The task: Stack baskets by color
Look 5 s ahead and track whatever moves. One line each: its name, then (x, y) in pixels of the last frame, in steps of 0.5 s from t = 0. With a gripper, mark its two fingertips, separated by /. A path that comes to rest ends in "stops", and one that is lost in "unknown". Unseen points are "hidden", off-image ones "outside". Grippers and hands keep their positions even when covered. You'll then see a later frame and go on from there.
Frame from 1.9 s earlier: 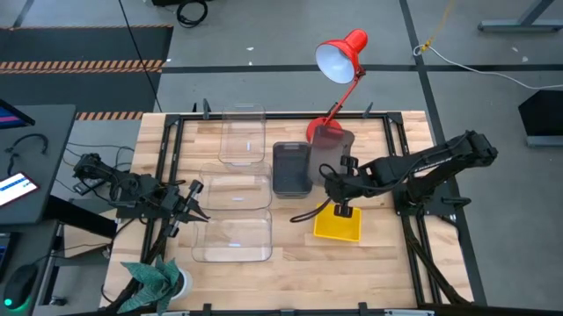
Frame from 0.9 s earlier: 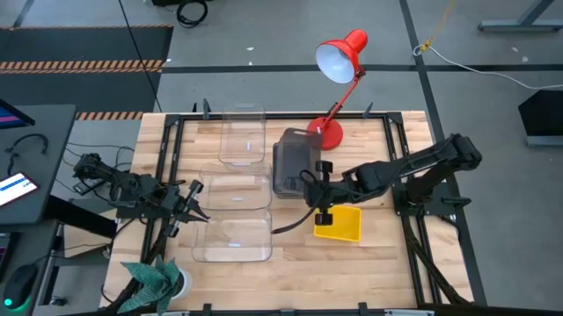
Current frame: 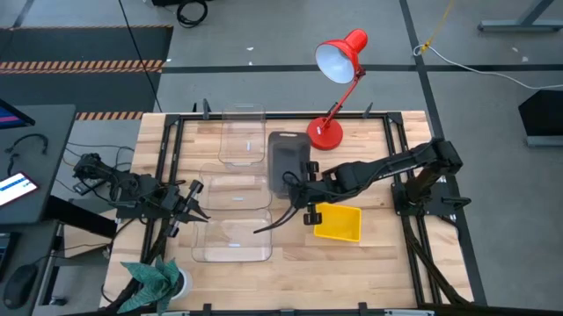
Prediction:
smoky gray basket: (289, 162) (294, 162) (296, 167) (296, 172) stops
robot's left gripper: (207, 219)/(206, 221) (208, 220)/(207, 221) (208, 220)/(207, 222) (208, 220)/(207, 222) (208, 220)/(207, 222) (208, 220)/(207, 222) (208, 220)/(207, 221) (208, 220)/(207, 221) (203, 216)/(202, 218) (210, 206)/(209, 207) (217, 216)/(217, 217)
robot's right gripper: (297, 194)/(297, 194) (300, 191)/(300, 190) (302, 197)/(302, 197) (302, 200)/(302, 199) (303, 205)/(303, 199) (303, 204)/(303, 198) (304, 205)/(303, 198) (300, 205)/(299, 199) (305, 211)/(305, 204) (305, 210)/(305, 203) (305, 207)/(305, 200)

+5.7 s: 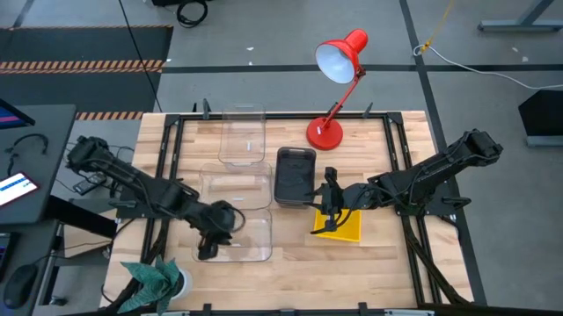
clear plastic basket: (232, 235) (232, 235) (232, 235) (234, 236) (235, 236) (236, 231) (233, 202) (223, 176) (232, 182) (233, 191) (233, 193)
robot's left gripper: (231, 240)/(230, 245) (235, 252)/(233, 265) (236, 254)/(235, 266) (238, 254)/(237, 262) (235, 258)/(235, 258) (228, 269)/(228, 269) (231, 227)/(231, 227) (223, 201)/(223, 202) (233, 209)/(233, 210) (233, 218)/(233, 219) (233, 201)/(232, 212)
robot's right gripper: (304, 202)/(304, 195) (305, 203)/(305, 196) (305, 203)/(305, 196) (305, 204)/(305, 197) (305, 204)/(306, 197) (310, 195)/(310, 188) (312, 198)/(313, 191) stops

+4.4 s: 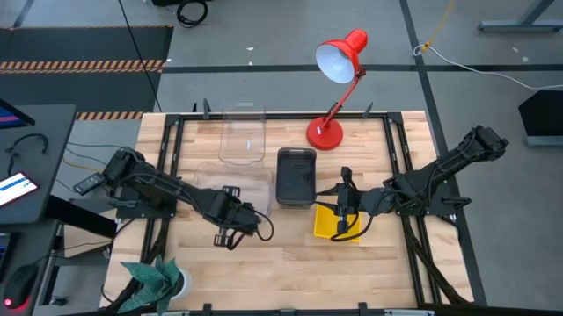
clear plastic basket: (243, 134) (243, 134) (243, 134) (243, 134) (243, 134) (241, 130) (242, 133) (242, 159) (230, 190) (224, 197) (229, 199)
robot's left gripper: (233, 218)/(233, 218) (233, 210)/(232, 220) (234, 171)/(236, 179) (244, 160)/(245, 166) (239, 159)/(240, 165) (238, 162)/(238, 162) (228, 161)/(228, 161) (209, 184)/(209, 184) (190, 203)/(189, 203) (186, 207)/(186, 207) (193, 196)/(193, 196)

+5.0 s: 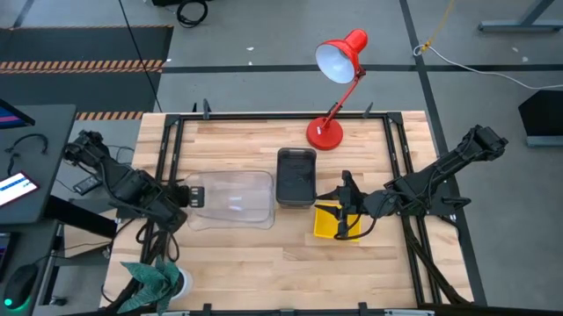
clear plastic basket: (233, 197) (233, 197) (233, 197) (232, 202) (231, 207) (231, 210) stops
clear plastic basket: (233, 197) (233, 197) (233, 197) (232, 203) (231, 208) (231, 211) stops
clear plastic basket: (229, 199) (230, 200) (226, 190) (226, 197) (227, 204) (228, 209) (230, 210) stops
robot's left gripper: (193, 196)/(193, 196) (195, 193)/(195, 193) (190, 190)/(190, 190) (188, 189)/(188, 189) (188, 202)/(188, 202) (194, 212)/(193, 213) (197, 206)/(189, 213) (210, 179)/(210, 187) (213, 172)/(213, 173) (216, 168)/(216, 169) (214, 167)/(215, 167)
robot's right gripper: (315, 205)/(316, 198) (314, 205)/(315, 198) (314, 205)/(315, 198) (314, 205)/(315, 198) (314, 205)/(315, 198) (314, 206)/(315, 199) (314, 207)/(314, 200) (316, 203)/(316, 196) (325, 197)/(325, 190) (342, 188)/(342, 181) (350, 181)/(350, 177)

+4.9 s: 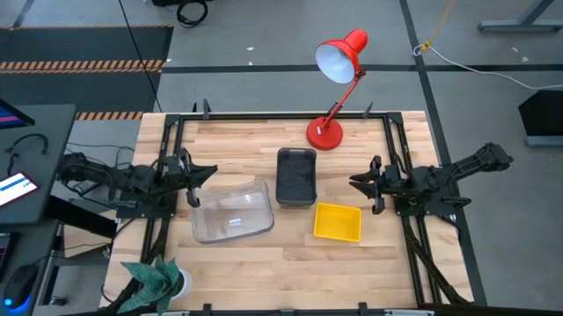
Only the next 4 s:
robot's left gripper: (217, 168)/(217, 168) (209, 174)/(209, 174) (212, 181)/(211, 183) stops
robot's right gripper: (349, 182)/(349, 177) (354, 173)/(355, 171) stops

